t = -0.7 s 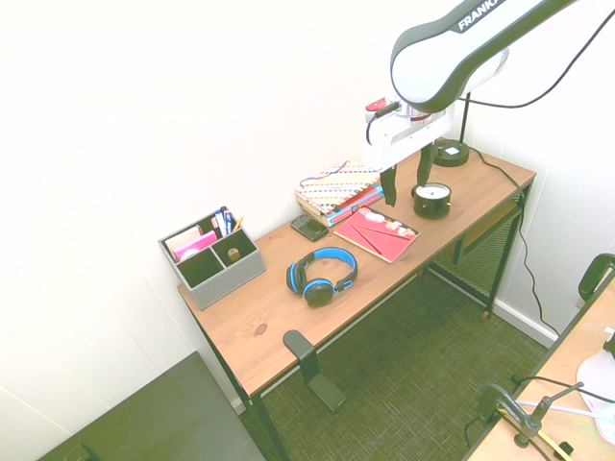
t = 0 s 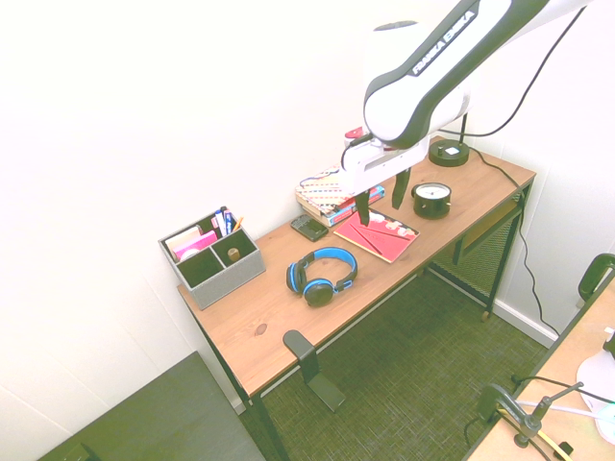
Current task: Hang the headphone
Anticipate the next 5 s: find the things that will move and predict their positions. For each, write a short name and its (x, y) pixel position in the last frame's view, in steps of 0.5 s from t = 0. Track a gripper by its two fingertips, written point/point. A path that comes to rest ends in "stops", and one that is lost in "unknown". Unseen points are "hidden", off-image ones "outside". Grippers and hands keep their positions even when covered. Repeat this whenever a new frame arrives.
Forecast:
blue and black headphones: (322, 277) (322, 277) (322, 277) (321, 276) (311, 274) (301, 272) (310, 319) (329, 392) (332, 416) (328, 420) (325, 414)
robot gripper: (365, 226)/(396, 208) (355, 237)/(381, 224) (345, 249)/(365, 239) (335, 260)/(350, 253) (332, 256)/(343, 251) (328, 252)/(335, 248) (335, 291)/(341, 287) (347, 350)/(353, 347) (348, 377)/(354, 373) (341, 382)/(347, 377) (328, 380)/(341, 363)

